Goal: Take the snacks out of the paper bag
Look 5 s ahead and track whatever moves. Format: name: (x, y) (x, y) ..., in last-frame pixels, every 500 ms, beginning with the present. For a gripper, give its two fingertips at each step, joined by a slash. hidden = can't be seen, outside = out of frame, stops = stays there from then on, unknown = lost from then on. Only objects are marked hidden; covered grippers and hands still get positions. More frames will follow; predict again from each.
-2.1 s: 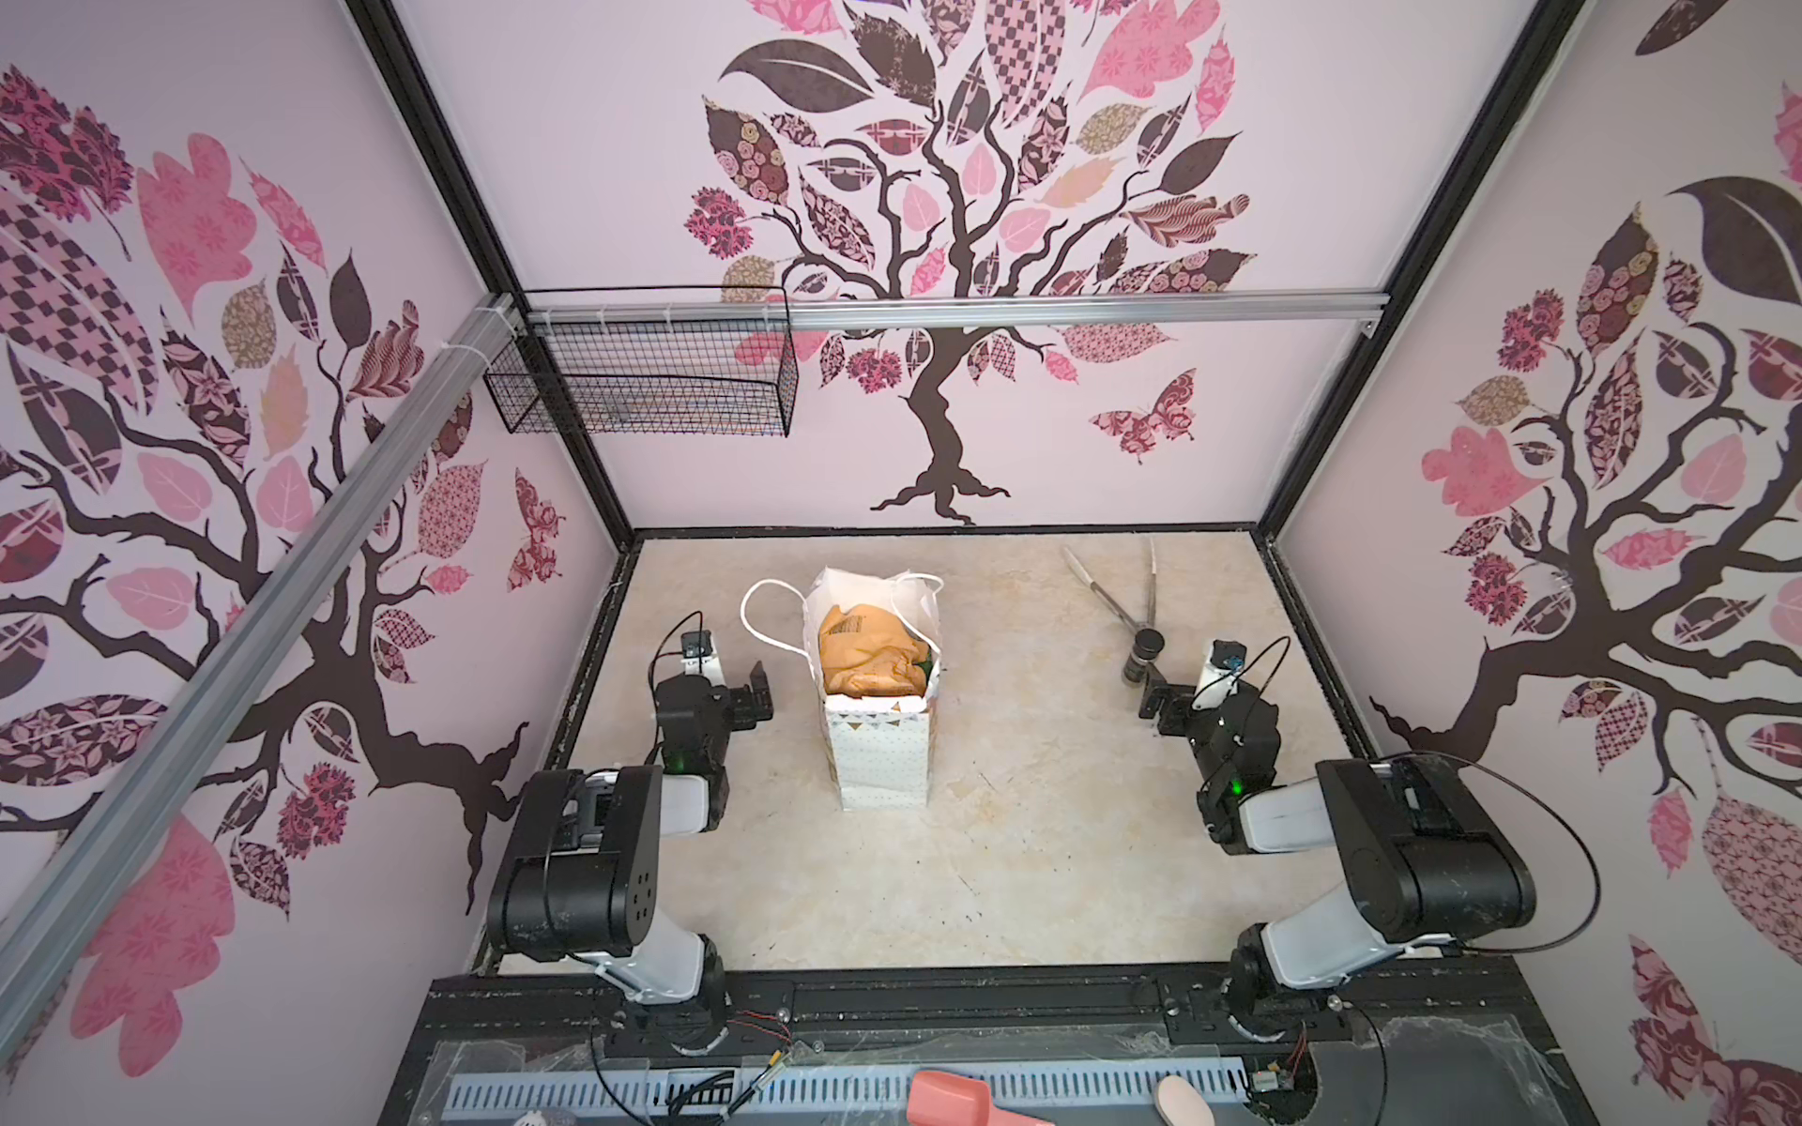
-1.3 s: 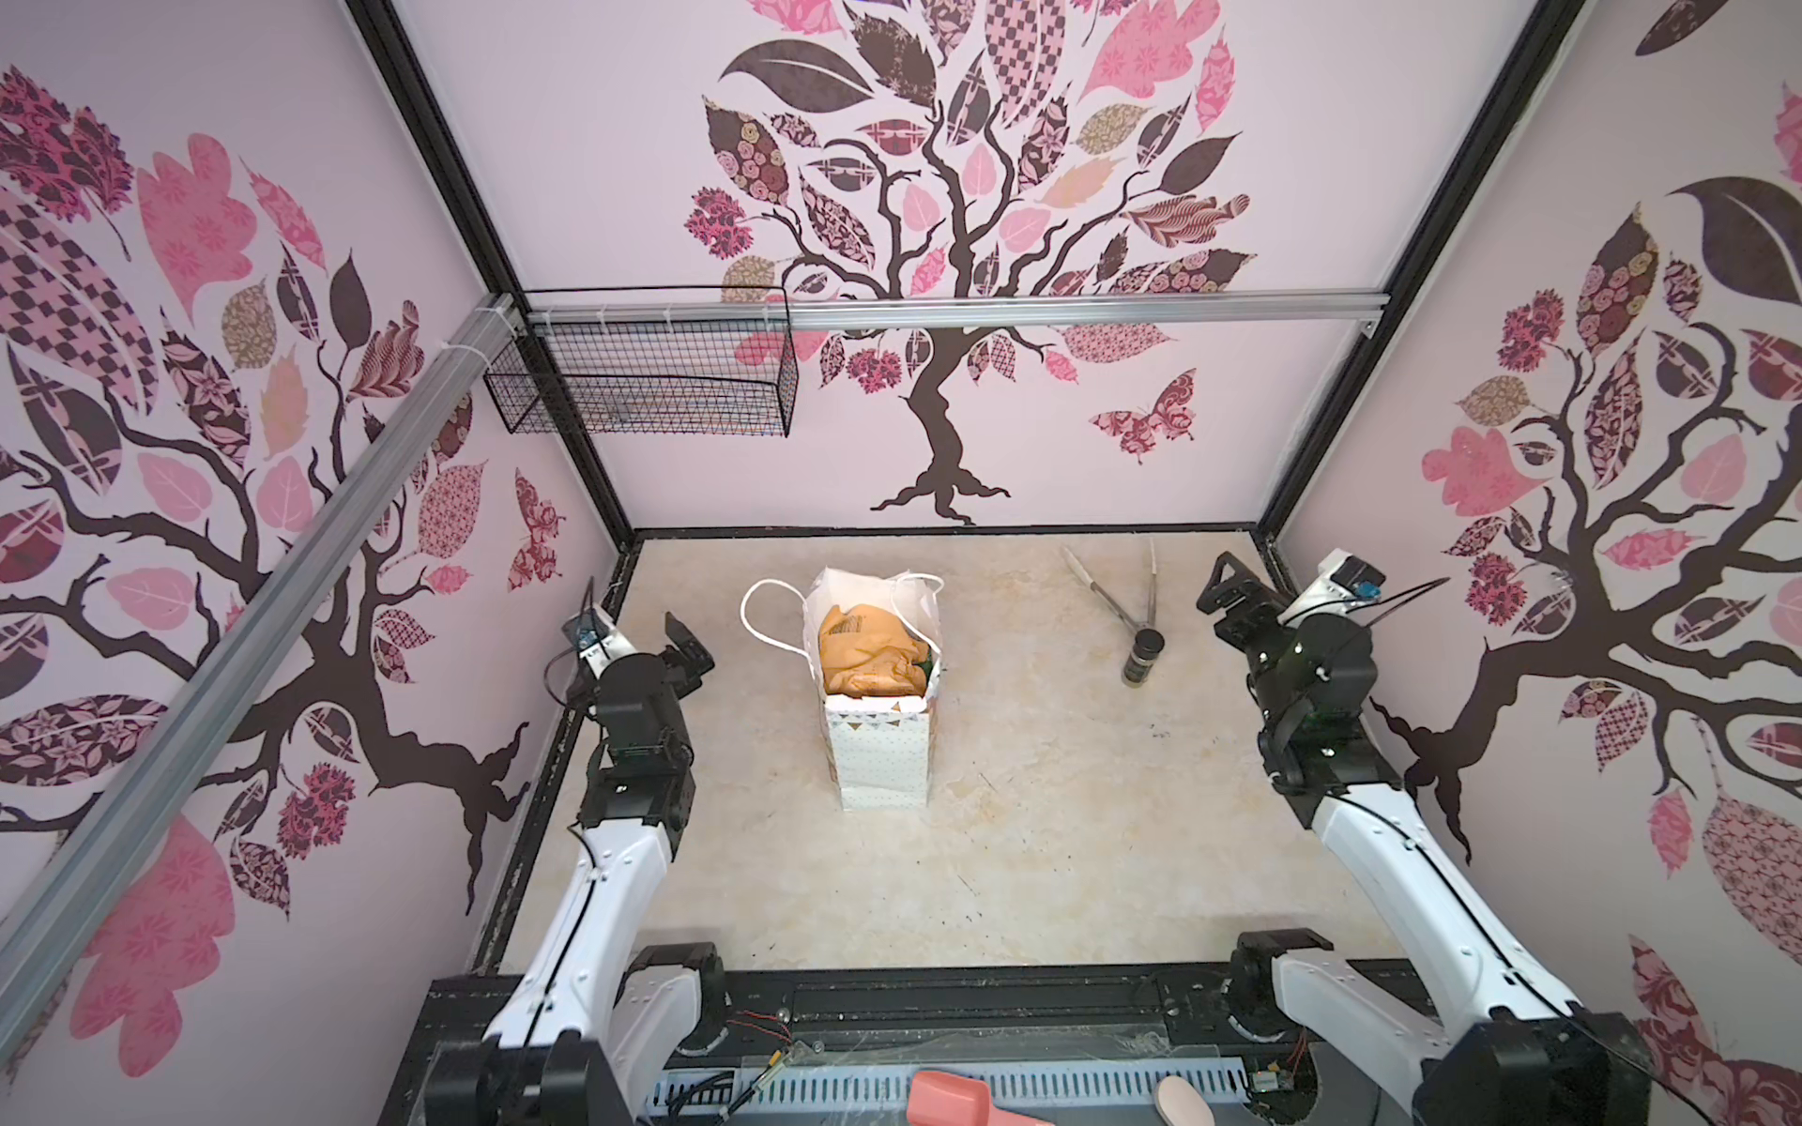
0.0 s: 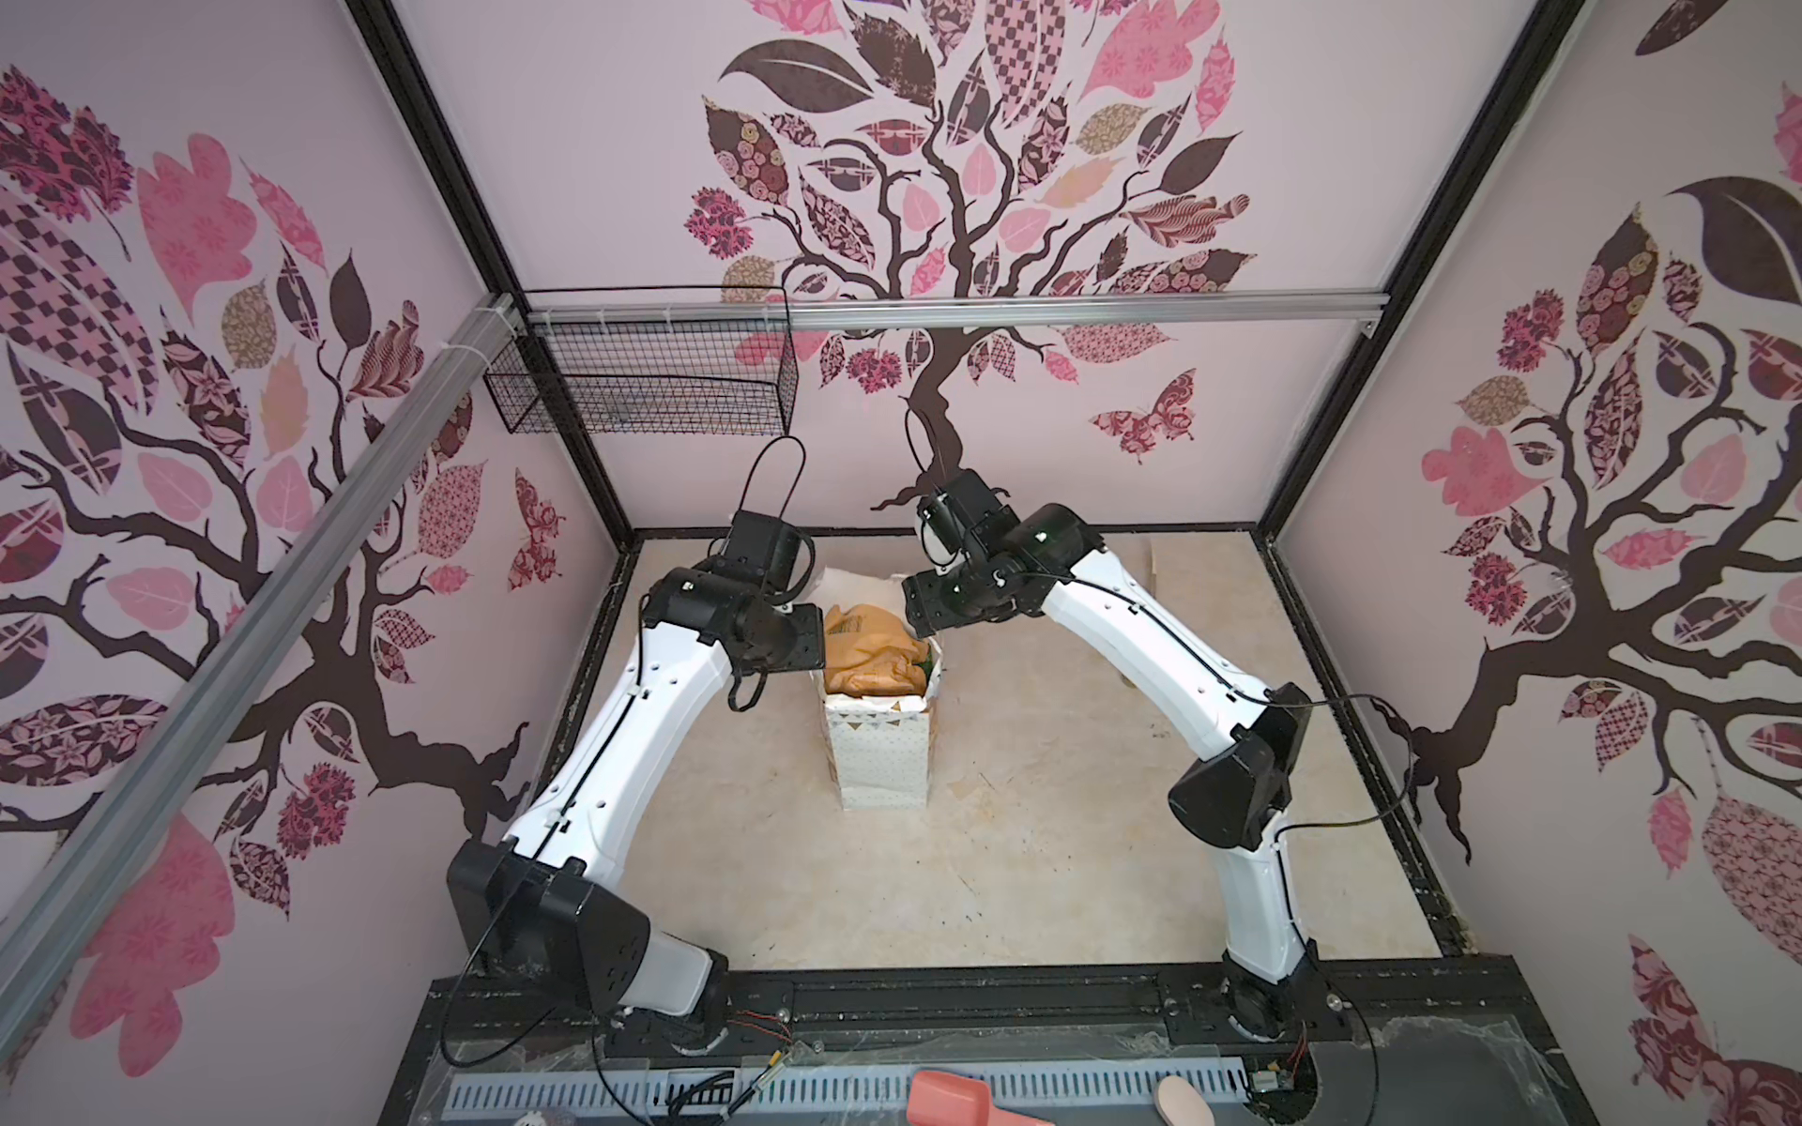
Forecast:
white paper bag: (878, 692) (907, 695) (959, 693) (977, 695) stops
orange snack pouch: (873, 656) (903, 658) (951, 657) (969, 662) (969, 662) (969, 662) (969, 663) (967, 666) (966, 665) (969, 657) (974, 645)
robot's left gripper: (770, 652)/(816, 647) (833, 652)/(838, 651) (901, 661)/(906, 660) (880, 643)/(928, 637) (857, 595)/(918, 624) (837, 610)/(896, 662) stops
robot's right gripper: (908, 617)/(957, 604) (940, 636)/(944, 635) (1010, 630)/(1016, 630) (1012, 592)/(1059, 592) (991, 552)/(1037, 545) (918, 610)/(958, 599) (928, 650)/(967, 634) (930, 670)/(975, 652) (952, 657)/(954, 656) (959, 639)/(961, 639) (963, 608)/(965, 607)

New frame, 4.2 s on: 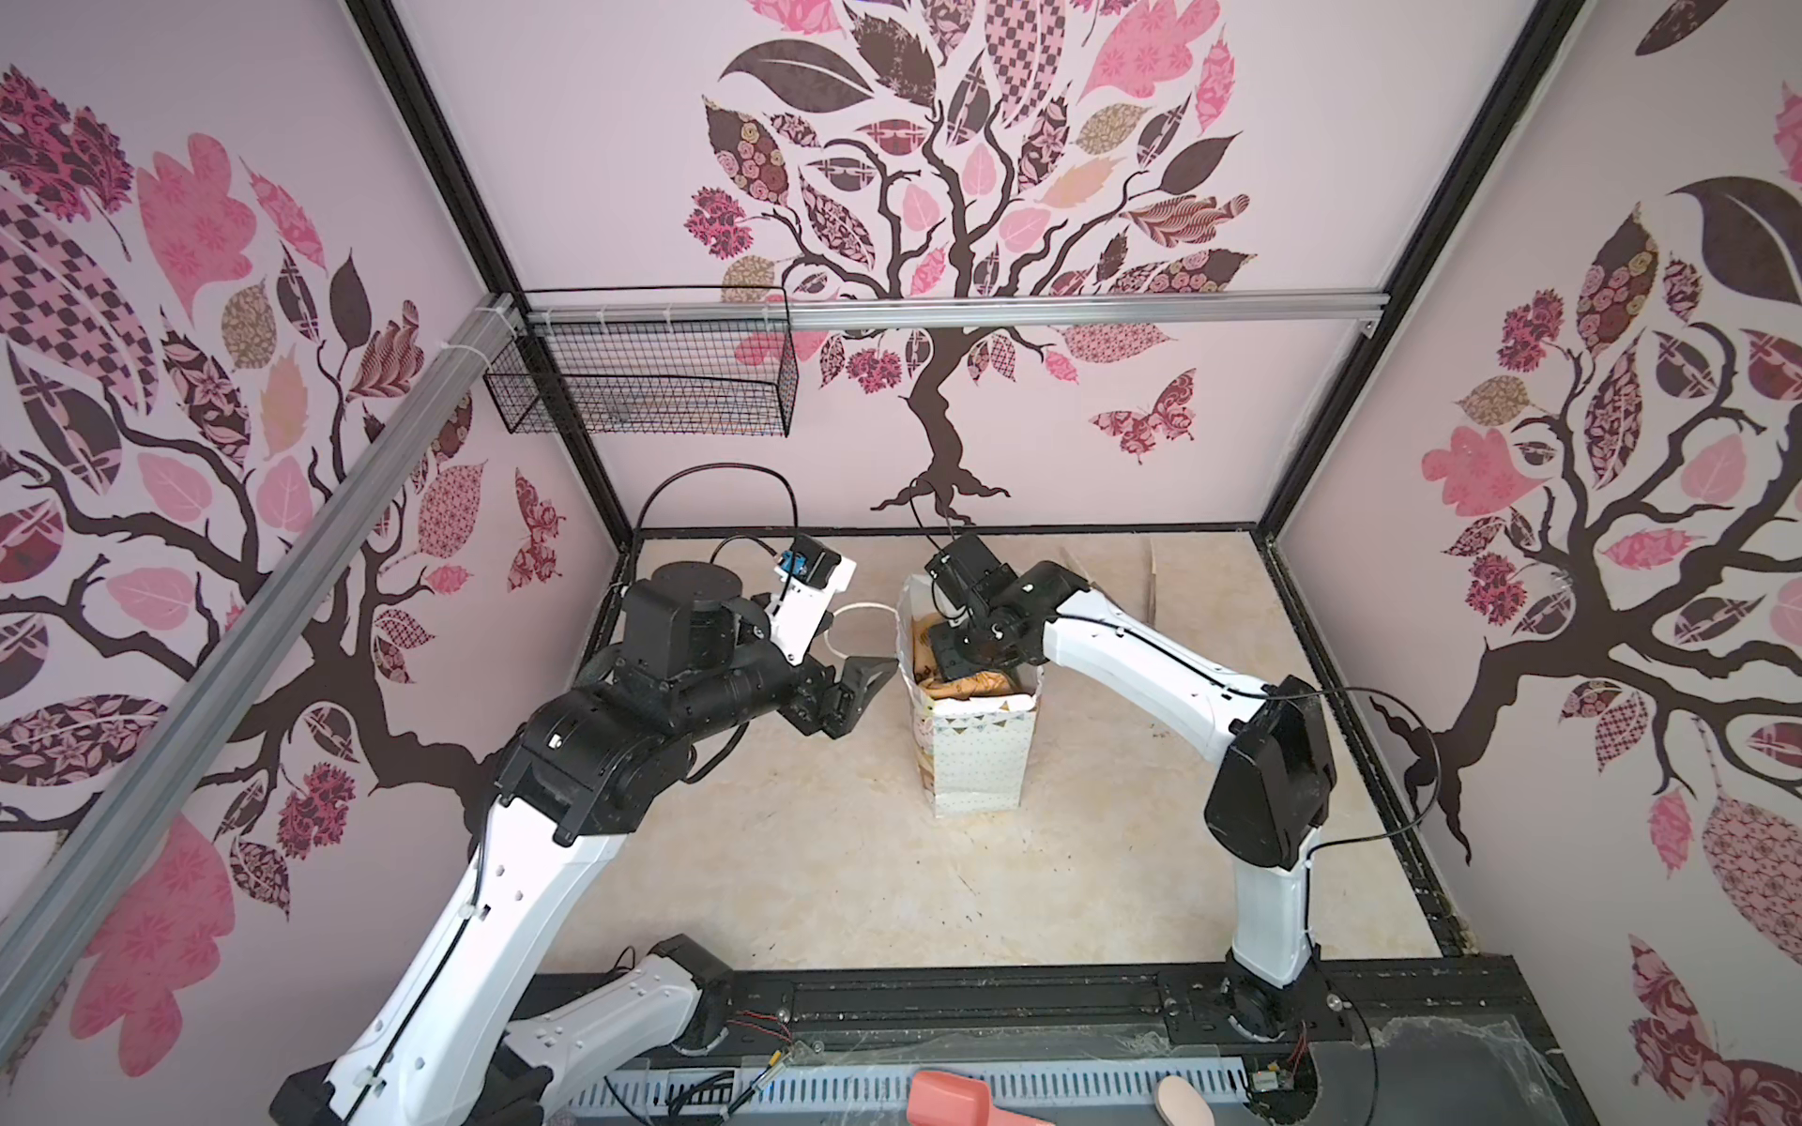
orange snack pouch: (966, 664) (971, 652) (980, 630) (993, 602) (997, 598) (991, 606) (989, 612) (985, 617) (938, 570) (847, 488) (765, 558)
robot's left gripper: (834, 619)/(896, 665) (836, 618)/(897, 664) (831, 615)/(894, 648) (825, 609)/(881, 593) (869, 556)/(909, 527) (910, 546)/(950, 518) (903, 571)/(946, 543) (927, 567)/(932, 565) (887, 523)/(890, 521) (769, 453)/(771, 450) (675, 550)/(676, 547)
robot's right gripper: (955, 655)/(957, 654) (962, 619)/(965, 619) (963, 599)/(966, 598) (983, 550)/(986, 550) (972, 555)/(975, 554) (961, 567)/(963, 565) (953, 575)/(955, 573) (942, 586)/(951, 579) (916, 578)/(981, 531) (981, 551)/(1056, 515) (972, 579)/(1045, 548)

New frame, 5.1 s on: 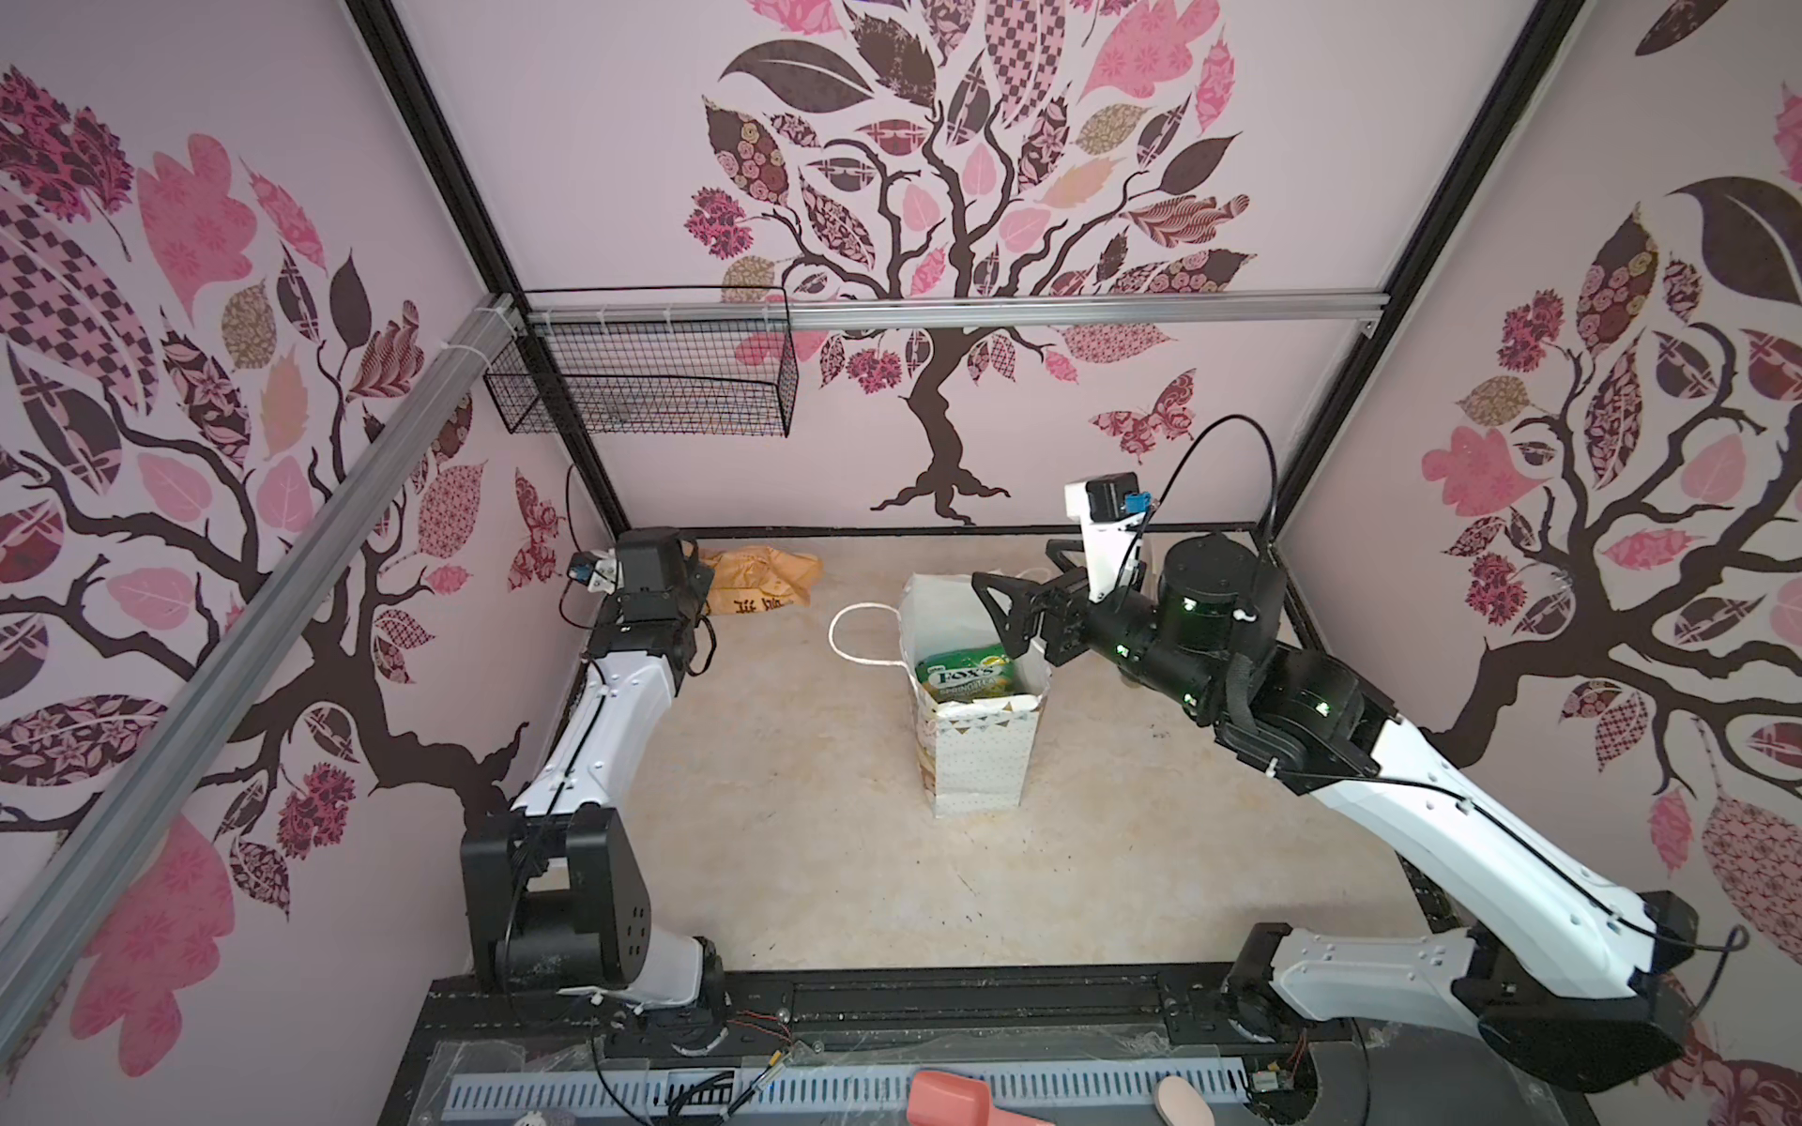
orange snack pouch: (755, 580) (774, 619) stops
robot's left gripper: (678, 576)/(679, 573) (708, 622)/(709, 619) (707, 638)/(719, 611) (683, 625)/(715, 576) (704, 554)/(758, 529) (768, 563)/(843, 592) (834, 607)/(897, 666) stops
robot's right gripper: (973, 579)/(1044, 548) (986, 588)/(1057, 556) (987, 594)/(1059, 562) (961, 579)/(1036, 554) (912, 597)/(981, 576) (906, 639)/(966, 616) (927, 666)/(985, 643) (933, 700)/(987, 675) (935, 698)/(979, 680) (949, 685)/(960, 680) (953, 683)/(964, 679)

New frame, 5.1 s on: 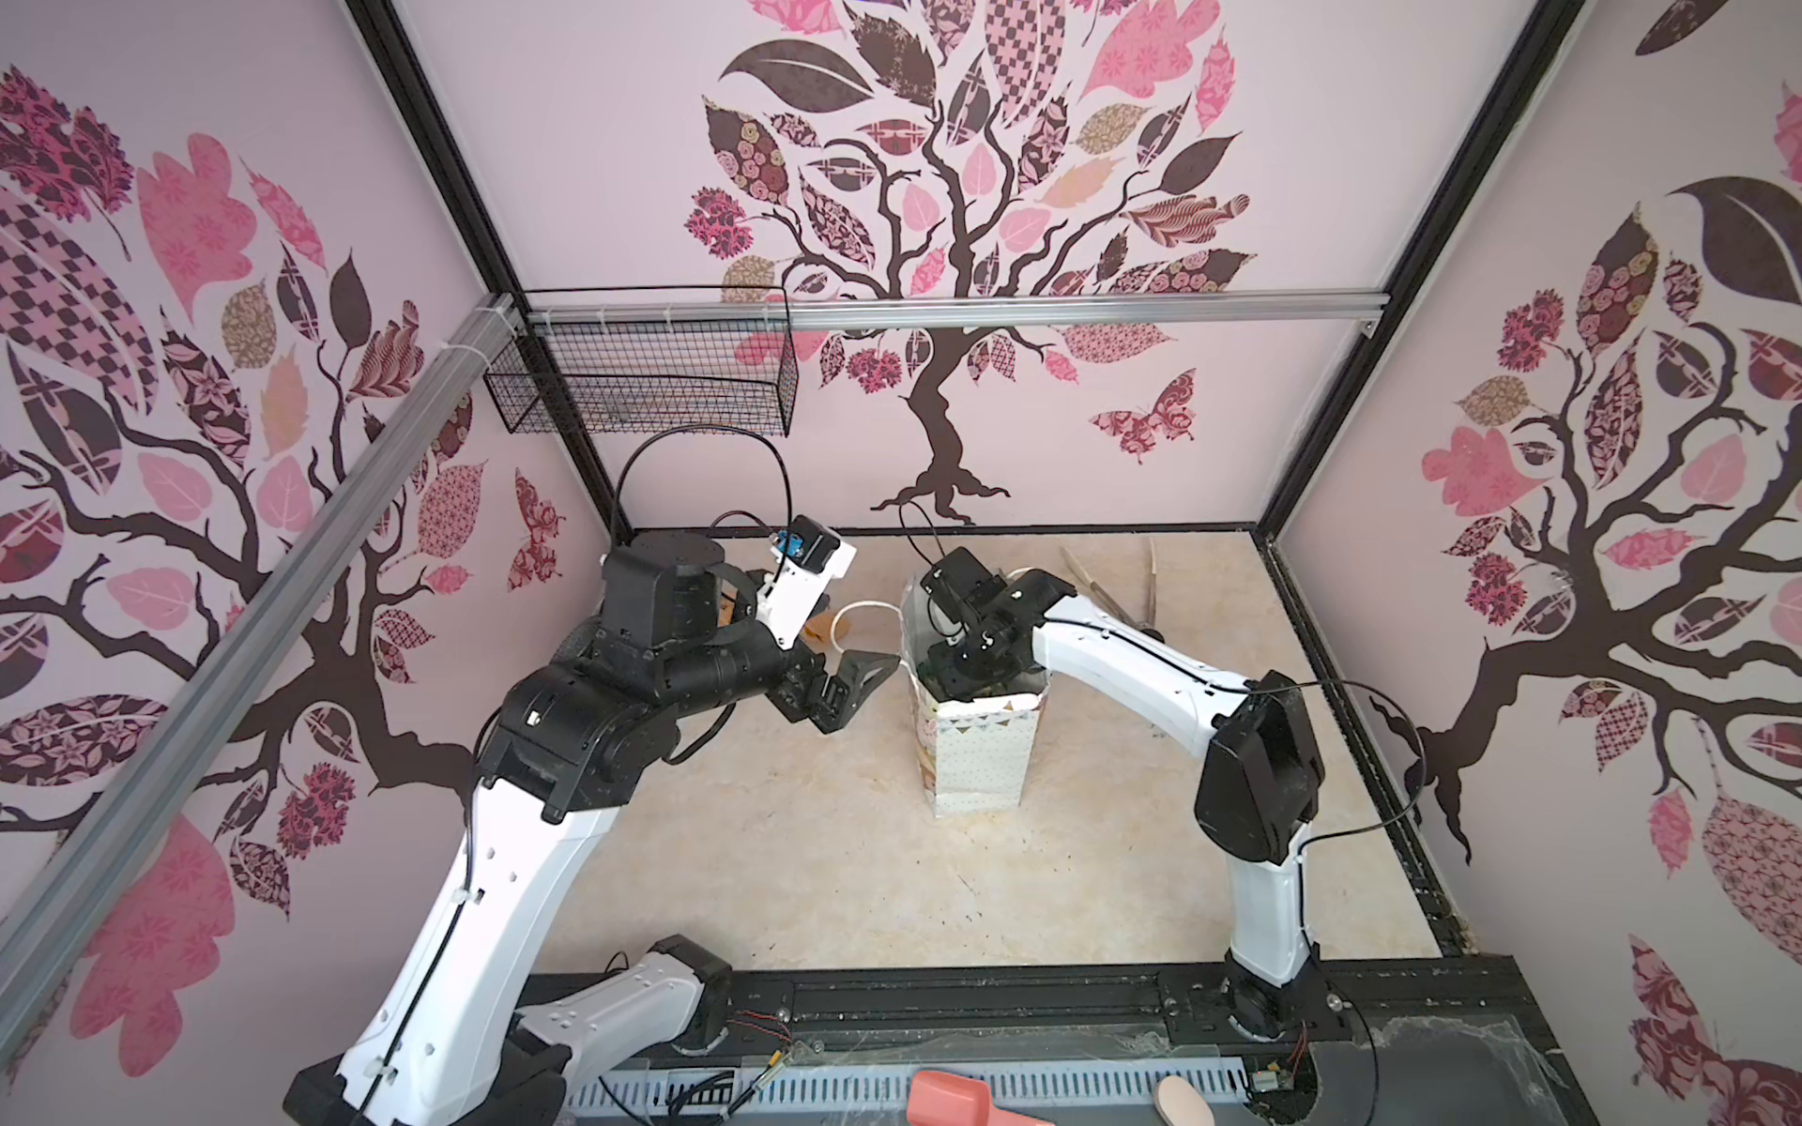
green and yellow snack packet: (969, 684) (969, 665) (971, 651) (969, 619) (987, 590) (982, 601) (975, 614) (958, 603) (935, 586) (913, 568) (839, 512)
robot's left gripper: (828, 601)/(895, 661) (828, 595)/(895, 656) (830, 595)/(896, 655) (829, 586)/(899, 641) (824, 565)/(887, 563) (867, 549)/(899, 513) (902, 565)/(929, 534) (914, 569)/(928, 555) (919, 559)/(921, 558) (904, 539)/(906, 537) (820, 460)/(822, 457)
robot's right gripper: (952, 679)/(963, 675) (947, 641)/(958, 638) (951, 620)/(961, 616) (944, 584)/(955, 581) (962, 551)/(973, 548) (939, 572)/(949, 565) (931, 578)/(941, 571) (931, 581)/(941, 574) (926, 590)/(949, 574) (921, 582)/(979, 541) (935, 591)/(997, 545)

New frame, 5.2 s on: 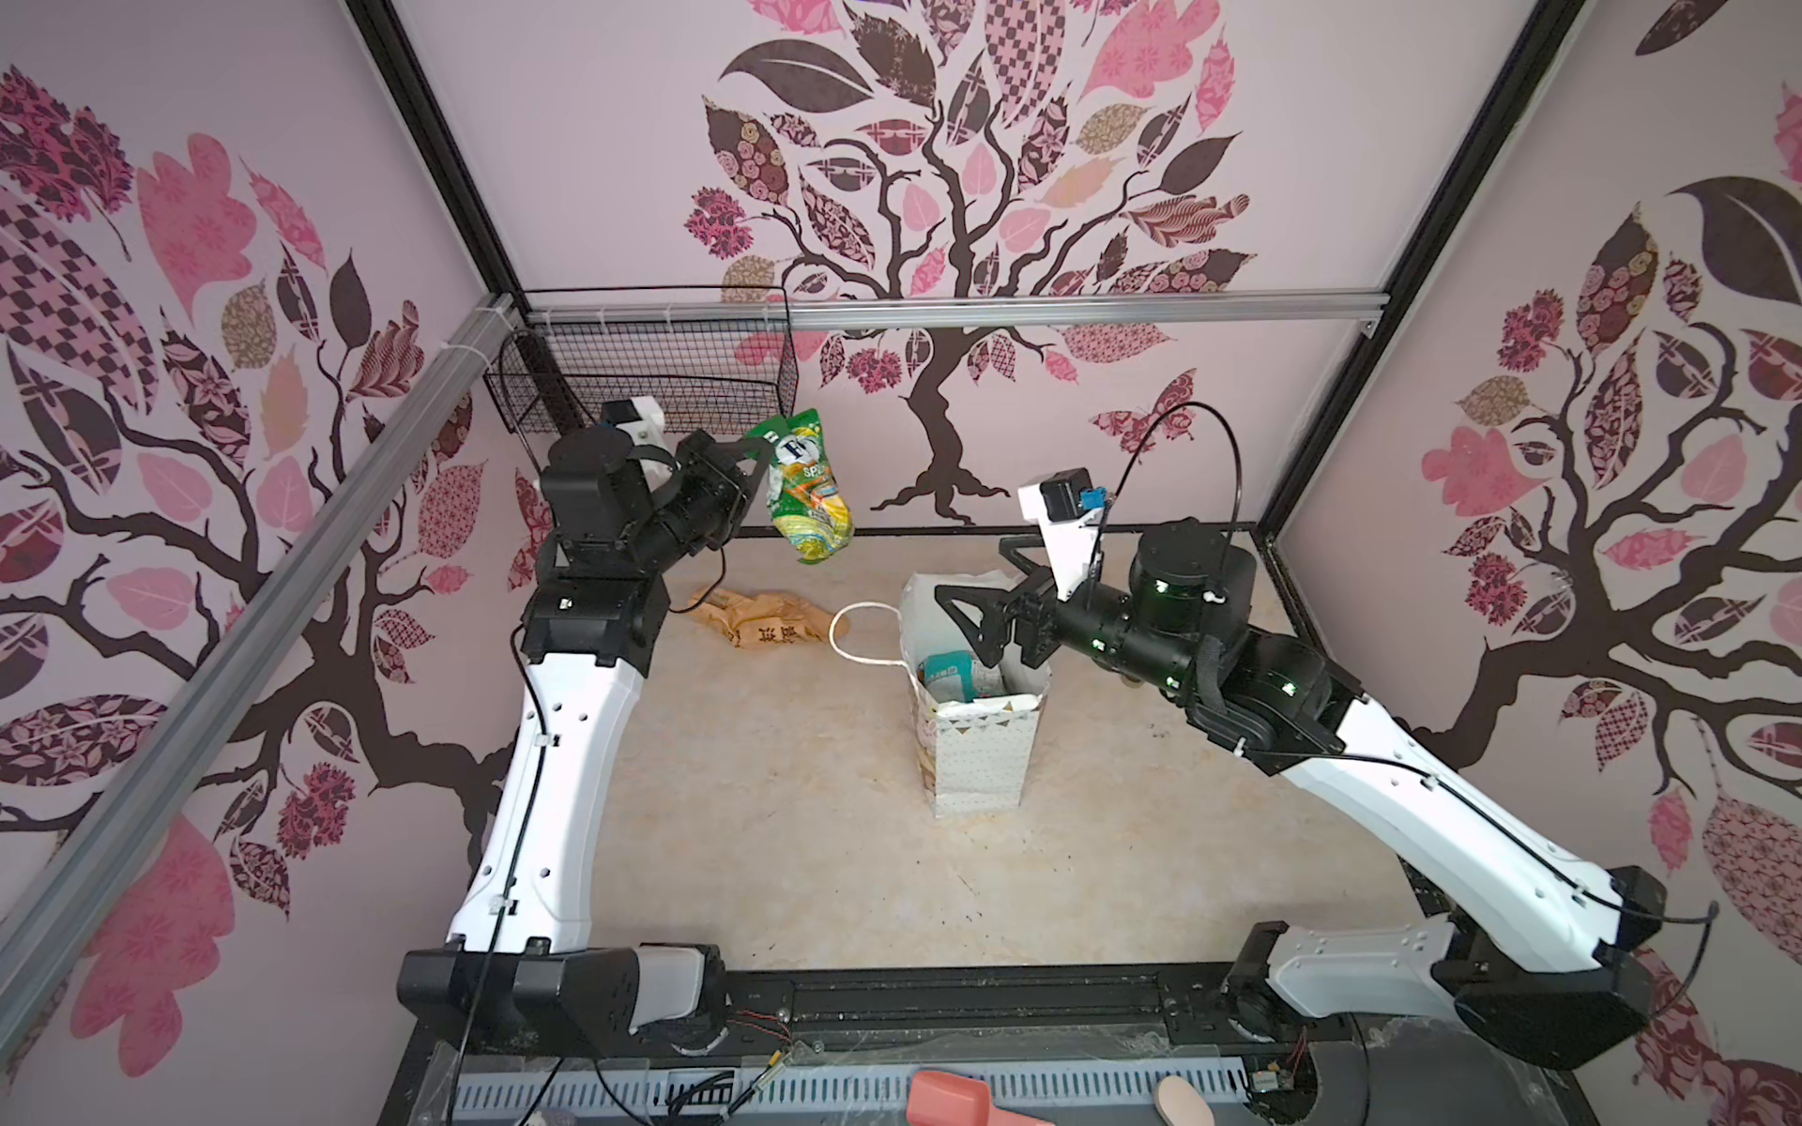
green and yellow snack packet: (802, 484) (751, 552) (749, 645) (747, 679) (765, 696) (771, 712) stops
robot's left gripper: (766, 447)/(767, 444) (703, 523)/(703, 520) (720, 615)/(720, 612) (714, 653)/(714, 650) (715, 689)/(715, 686) (707, 725)/(716, 683) (687, 635)/(719, 595) (756, 553)/(815, 550) (817, 572)/(878, 611) (877, 614)/(932, 677) (867, 609)/(925, 672)
robot's right gripper: (935, 593)/(997, 548) (939, 599)/(1001, 553) (939, 602)/(1003, 557) (939, 604)/(1003, 559) (940, 613)/(1003, 568) (936, 617)/(999, 574) (913, 606)/(980, 570) (904, 621)/(960, 598) (923, 649)/(976, 630) (934, 683)/(985, 664) (935, 711)/(989, 690)

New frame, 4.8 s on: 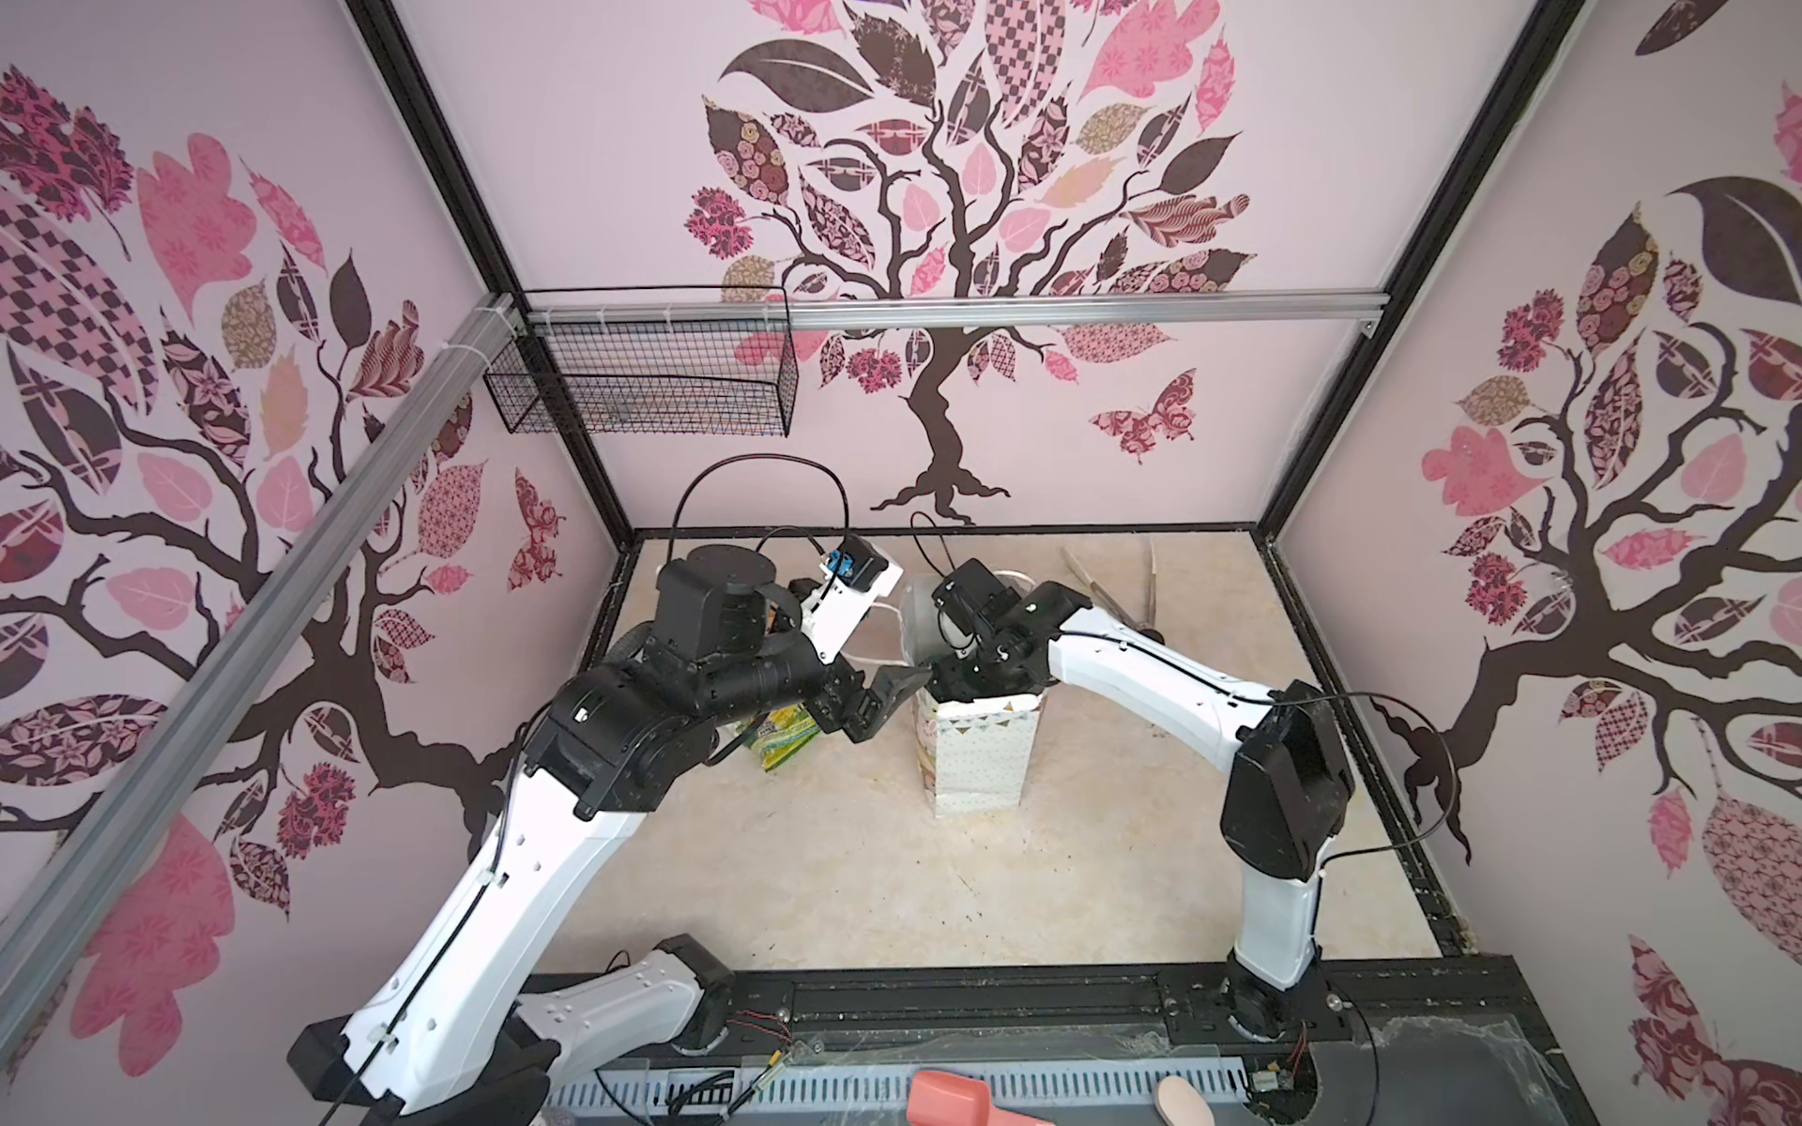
teal snack packet: (955, 681) (955, 681) (955, 681) (955, 678) (955, 663) (952, 638) (956, 614) (960, 589) (955, 562) (923, 588) (919, 586)
robot's left gripper: (869, 611)/(927, 674) (864, 607)/(924, 670) (859, 602)/(922, 663) (856, 593)/(922, 651) (853, 591)/(920, 648) (852, 585)/(921, 640) (852, 582)/(922, 635) (836, 571)/(913, 609) (804, 561)/(872, 545) (875, 573)/(914, 547) (908, 563)/(915, 556)
robot's right gripper: (937, 702)/(989, 682) (934, 717)/(984, 697) (951, 701)/(964, 696) (952, 698)/(964, 694) (951, 677)/(962, 674) (952, 648)/(964, 645) (955, 632)/(967, 629) (962, 597)/(975, 595) (957, 577)/(968, 572) (926, 607)/(936, 600) (924, 608)/(934, 601)

